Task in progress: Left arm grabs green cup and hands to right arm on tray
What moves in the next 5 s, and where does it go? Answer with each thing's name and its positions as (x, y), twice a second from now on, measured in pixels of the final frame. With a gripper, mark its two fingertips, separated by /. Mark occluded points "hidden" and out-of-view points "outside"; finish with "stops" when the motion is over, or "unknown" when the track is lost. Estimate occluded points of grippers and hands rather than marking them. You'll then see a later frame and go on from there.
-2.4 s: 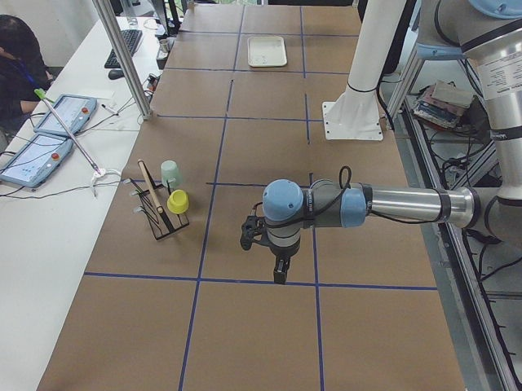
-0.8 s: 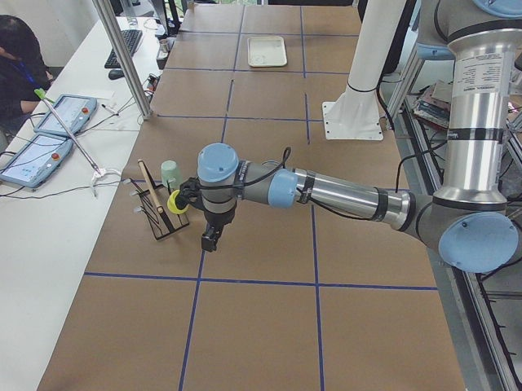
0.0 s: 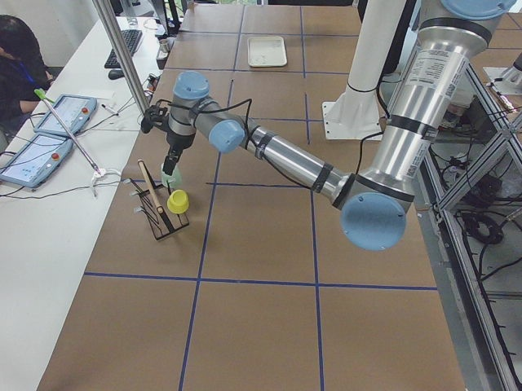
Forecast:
pale green cup: (170, 173) (170, 173) (170, 173) (170, 173) (170, 173) (170, 172) (168, 166) (169, 154) (176, 140) (187, 130) (214, 110)
robot's left gripper: (170, 175)/(180, 155) (165, 156)/(169, 141) (159, 168)/(162, 152) (162, 175)/(166, 160) (165, 177)/(168, 163) (165, 176)/(167, 165) (163, 172)/(165, 162) (160, 161)/(164, 150) (168, 141)/(170, 128) (184, 137)/(182, 122) (211, 123)/(207, 107)
robot's right gripper: outside outside outside outside outside outside outside outside outside (260, 2)/outside (254, 13)/(254, 13)

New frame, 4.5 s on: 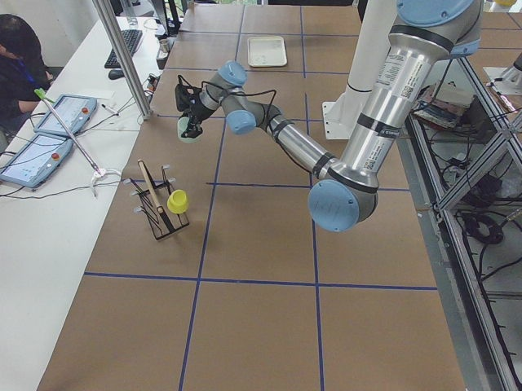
pale green cup: (188, 129) (215, 109) (240, 89) (259, 74) (269, 65) (272, 62) stops
robot's left gripper: (185, 136)/(183, 121) (211, 122)/(207, 107) (235, 101)/(230, 86) (255, 84)/(250, 70) (266, 76)/(261, 62) stops
robot's right gripper: (260, 2)/outside (254, 13)/(254, 13) (252, 24)/(253, 30) (260, 31)/(259, 42) (268, 39)/(267, 54) (274, 40)/(274, 57) (274, 41)/(273, 58) (270, 44)/(270, 61) (269, 43)/(269, 61) (267, 45)/(268, 62) (268, 49)/(268, 63)

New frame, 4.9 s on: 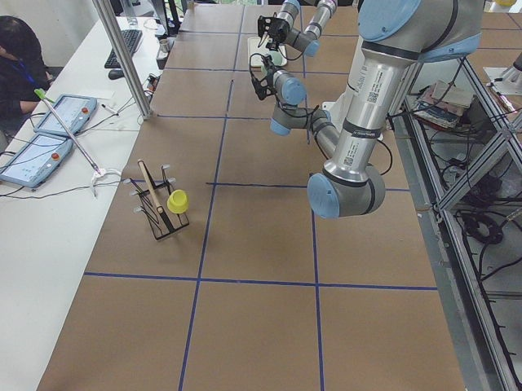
pale green cup: (275, 60) (275, 60) (275, 60) (275, 60) (270, 61) (263, 62) (256, 64) (251, 54) (248, 32) (252, 21) (256, 19)
robot's left gripper: (269, 74)/(264, 60) (269, 74)/(264, 60) (269, 74)/(264, 60) (269, 73)/(264, 59) (268, 78)/(260, 58) (255, 84)/(248, 64) (235, 105)/(228, 84) (223, 129)/(220, 110) (216, 155)/(222, 138) (228, 213)/(237, 192) (262, 265)/(267, 237)
robot's right gripper: (267, 48)/(268, 63) (268, 53)/(268, 62) (269, 55)/(269, 61) (269, 57)/(269, 59) (269, 59)/(269, 59) (269, 59)/(269, 59) (257, 67)/(257, 67) (247, 63)/(247, 63) (249, 39)/(249, 38) (254, 22)/(254, 22) (257, 21)/(257, 21)

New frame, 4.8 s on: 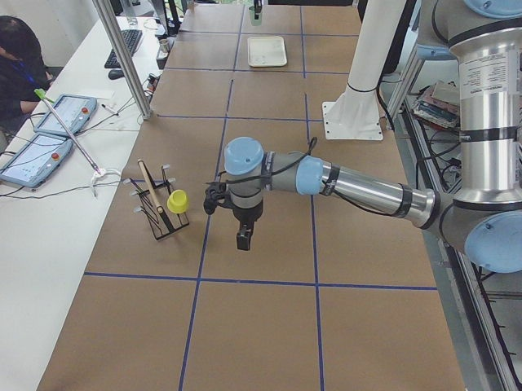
pale green cup: (255, 15) (258, 25) (260, 35) (262, 42) stops
robot's left gripper: (246, 247)/(253, 221) (276, 274)/(279, 245) (277, 278)/(280, 248) (276, 279)/(279, 249) (276, 279)/(278, 249) (274, 279)/(277, 249) (274, 280)/(277, 250) stops
robot's right gripper: (256, 21)/(256, 21) (259, 25)/(259, 25) (262, 42)/(262, 41) (263, 48)/(263, 47) (265, 50)/(264, 44) (266, 29)/(264, 22) (276, 8)/(273, 0) (281, 4)/outside stops

